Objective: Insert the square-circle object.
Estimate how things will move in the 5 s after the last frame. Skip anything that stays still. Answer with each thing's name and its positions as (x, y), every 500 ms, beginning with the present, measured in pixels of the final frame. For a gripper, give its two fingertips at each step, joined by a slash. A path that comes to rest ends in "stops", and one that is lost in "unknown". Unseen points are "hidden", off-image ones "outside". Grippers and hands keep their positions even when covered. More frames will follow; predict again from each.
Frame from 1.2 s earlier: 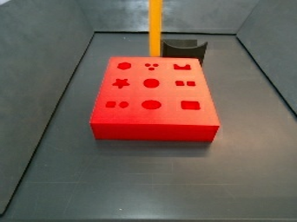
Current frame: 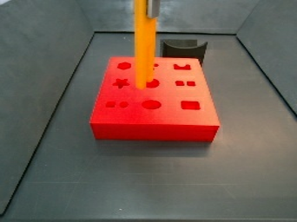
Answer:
orange two-pronged peg: (146, 35) (133, 50) (133, 57) (130, 52) (127, 47) (123, 44) (113, 51) (111, 59) (111, 68) (116, 65) (115, 66)
gripper: (157, 16)/(136, 11) (141, 35)/(127, 26) (138, 43)/(131, 34) (137, 35)/(136, 28) (111, 18)/(113, 10) (118, 26)/(123, 18) (105, 35)/(109, 24) (101, 51)/(107, 39) (103, 53)/(110, 42) (109, 51)/(115, 40) (106, 52)/(113, 41)

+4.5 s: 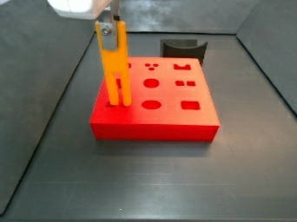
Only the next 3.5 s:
orange two-pronged peg: (116, 65) (115, 66) (113, 66) (110, 65) (111, 68) (112, 74) (114, 82) (116, 90)
gripper: (109, 51)/(115, 40) (106, 52)/(113, 41) (106, 52)/(111, 41) (103, 51)/(109, 40) (104, 54)/(110, 43) (104, 58)/(109, 47) (112, 76)/(117, 64) (111, 80)/(117, 69)

